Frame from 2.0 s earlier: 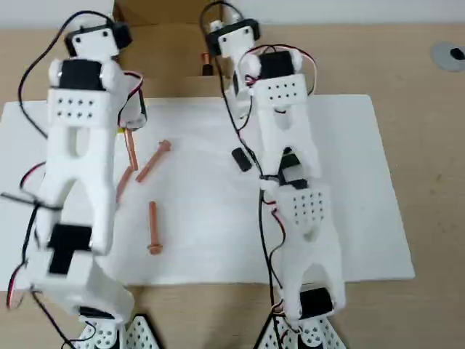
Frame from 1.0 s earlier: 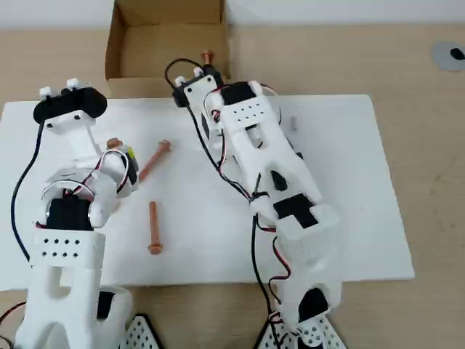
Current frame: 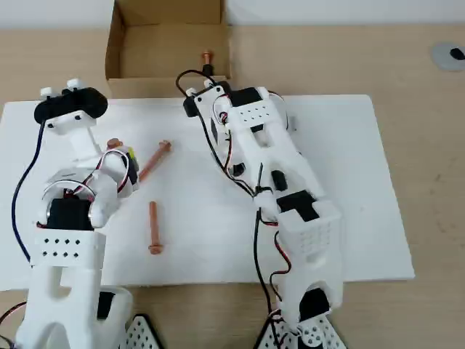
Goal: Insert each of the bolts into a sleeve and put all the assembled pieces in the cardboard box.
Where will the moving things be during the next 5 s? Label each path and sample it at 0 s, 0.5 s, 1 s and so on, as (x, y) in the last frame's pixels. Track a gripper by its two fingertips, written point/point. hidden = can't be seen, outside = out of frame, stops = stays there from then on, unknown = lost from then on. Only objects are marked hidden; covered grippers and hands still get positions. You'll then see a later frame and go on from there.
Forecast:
copper-coloured bolt: (121, 160) (121, 160) (129, 151) (116, 119) (131, 119) (147, 120) (157, 134) (166, 157) (168, 163) (170, 164) (172, 167)
black sleeve: (237, 166) (240, 169) hidden hidden hidden (186, 188) stops
left gripper: (115, 153)/(128, 150) (115, 153)/(128, 150) (122, 142)/(135, 140) (97, 108)/(115, 102) (110, 111)/(129, 104) (123, 115)/(143, 106) (134, 127)/(155, 119) (142, 145)/(164, 140) (145, 150)/(168, 146) (147, 152)/(169, 149) (150, 155)/(171, 153)
right gripper: (229, 169)/(246, 162) (232, 172)/(247, 166) (243, 148)/(258, 141) (252, 171)/(267, 161) (222, 181)/(236, 170) (192, 191)/(206, 178) (179, 194)/(193, 181) stops

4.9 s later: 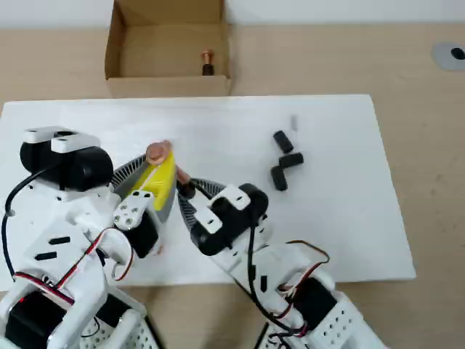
copper-coloured bolt: (171, 166) (174, 170) (178, 173) (188, 170) (199, 167) (222, 151) (247, 102) hidden hidden hidden hidden
black sleeve: (186, 188) (186, 188) (187, 187) (195, 182) (202, 176) (223, 158) (246, 113) (214, 41) hidden hidden hidden
left gripper: (149, 154)/(171, 151) (152, 159)/(174, 158) (154, 163)/(175, 165) (152, 166)/(174, 169) (150, 169)/(172, 173) (150, 177)/(172, 180) (113, 174)/(127, 177) (97, 177)/(106, 180) (99, 183)/(106, 184) (100, 186)/(105, 187) (100, 187)/(106, 187)
right gripper: (179, 194)/(193, 180) (179, 197)/(192, 179) (181, 197)/(193, 178) (188, 189)/(201, 173) (194, 180)/(209, 167) (214, 158)/(231, 151) (237, 113)/(255, 108) (204, 44)/(222, 39) (196, 45)/(212, 40) (202, 54)/(218, 50) (210, 69)/(225, 66)

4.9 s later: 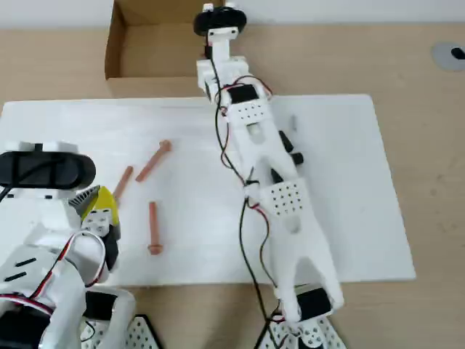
left gripper: (100, 186)/(105, 187) (101, 189)/(107, 190) (108, 185)/(119, 187) (119, 183)/(135, 186) (129, 185)/(146, 188) (143, 169)/(161, 172) (155, 153)/(173, 158) (159, 149)/(177, 155) (157, 148)/(174, 154) stops
right gripper: (210, 68)/(225, 65) (211, 71)/(226, 69) (211, 72)/(227, 69) (211, 71)/(228, 67) (214, 68)/(232, 64) (258, 68)/(277, 66) (297, 87)/(317, 87) (308, 114)/(327, 114) (305, 136)/(325, 135) (303, 152)/(322, 151) (298, 160)/(317, 158)

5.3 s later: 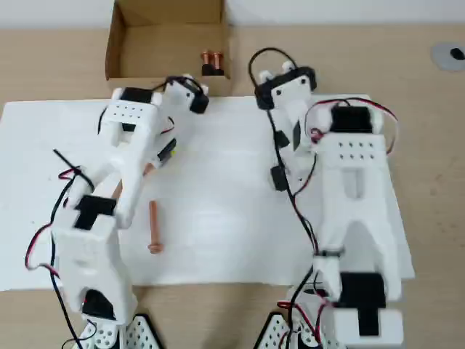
copper-coloured bolt: (156, 159) (150, 168) (142, 181) (132, 198) (132, 198) (130, 201) (126, 197) (116, 172) (118, 144) (169, 147) (169, 150)
black sleeve: (279, 178) (279, 178) (279, 178) (279, 178) (284, 179) (282, 179) (286, 169) hidden hidden (189, 193) (187, 190)
left gripper: (160, 145)/(172, 151) (151, 159)/(163, 164) (141, 174)/(153, 178) (132, 189)/(144, 193) (131, 191)/(143, 194) (129, 194)/(141, 198) (122, 190)/(137, 193) (105, 165)/(126, 162) (94, 137)/(119, 129) (149, 136)/(172, 133) (148, 137)/(173, 135)
right gripper: (293, 166)/(312, 162) (281, 169)/(301, 165) (274, 173)/(295, 168) (272, 177)/(292, 172) (276, 178)/(292, 174) (274, 179)/(289, 174) (275, 165)/(290, 161) (257, 145)/(272, 138) (226, 201)/(239, 189) (178, 196)/(194, 180) (177, 196)/(192, 173)

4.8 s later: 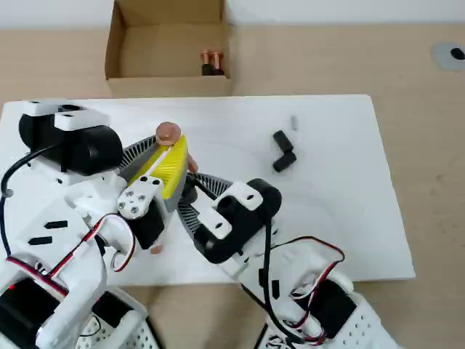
copper-coloured bolt: (179, 151) (153, 148) (168, 167) (169, 168) (175, 161) (179, 156) (171, 145) (166, 140) (174, 147) (178, 151) (172, 147)
left gripper: (159, 136)/(183, 135) (131, 138)/(158, 134) (147, 152)/(173, 152) (148, 152)/(174, 152) (157, 146)/(180, 147) (165, 141)/(186, 143) (157, 131)/(178, 131) (151, 126)/(171, 123) (157, 131)/(178, 128) (160, 133)/(182, 131) (154, 130)/(176, 127)
right gripper: (179, 200)/(195, 174) (174, 190)/(187, 173) (175, 195)/(188, 173) (176, 195)/(189, 173) (177, 200)/(189, 175) (179, 201)/(191, 174) (179, 191)/(193, 170) (178, 186)/(194, 169) stops

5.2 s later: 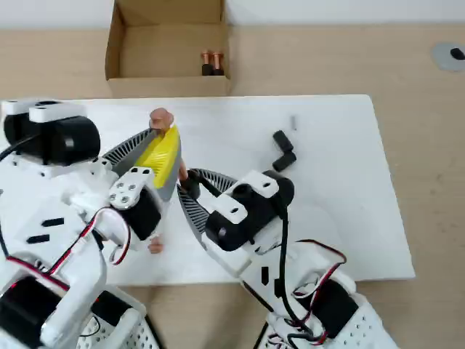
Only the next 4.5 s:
copper-coloured bolt: (172, 147) (182, 145) (173, 161) (177, 167) (183, 170) (189, 167) (199, 162) (193, 166) (194, 179) (234, 128)
black sleeve: (190, 185) (191, 186) (193, 182) (197, 180) (199, 183) (201, 186) (205, 185) (202, 188) (201, 189) (238, 139)
left gripper: (154, 129)/(176, 126) (170, 124)/(188, 123) (147, 151)/(174, 148) (153, 161)/(179, 160) (162, 164)/(186, 165) (173, 160)/(194, 162) (187, 153)/(210, 158) (178, 148)/(211, 156) (178, 155)/(210, 165) (134, 180)/(165, 183)
right gripper: (178, 187)/(193, 169) (181, 191)/(194, 170) (180, 184)/(195, 167) (184, 182)/(199, 165) (188, 185)/(201, 168) (192, 192)/(203, 172) (195, 191)/(209, 170) (192, 195)/(206, 174) (191, 195)/(205, 173) (224, 134)/(243, 125)

